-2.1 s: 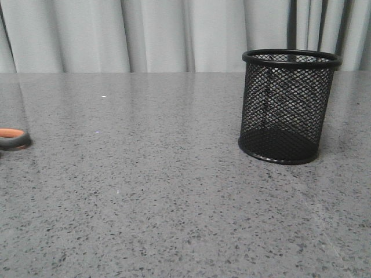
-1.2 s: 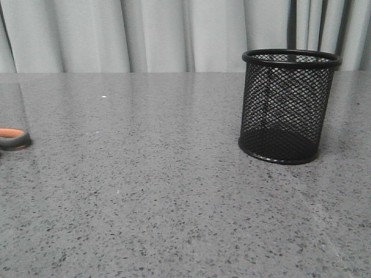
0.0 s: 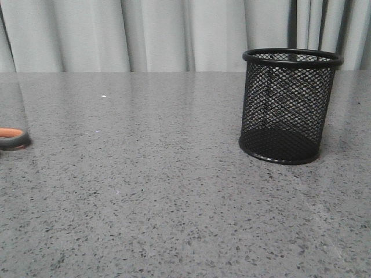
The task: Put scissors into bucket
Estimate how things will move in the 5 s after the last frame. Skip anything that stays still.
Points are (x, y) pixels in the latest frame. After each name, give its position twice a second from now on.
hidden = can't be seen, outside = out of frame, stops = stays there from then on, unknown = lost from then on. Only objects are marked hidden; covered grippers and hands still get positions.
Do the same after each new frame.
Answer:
grey and orange scissors: (12, 140) (12, 140) (12, 140) (12, 140) (12, 139) (14, 137) (26, 114) (46, 12) hidden hidden hidden

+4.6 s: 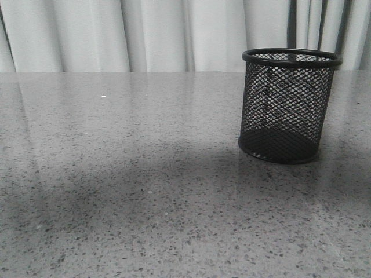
grey and orange scissors: hidden hidden hidden hidden (317, 30) (318, 51) (319, 58) (319, 62) stops

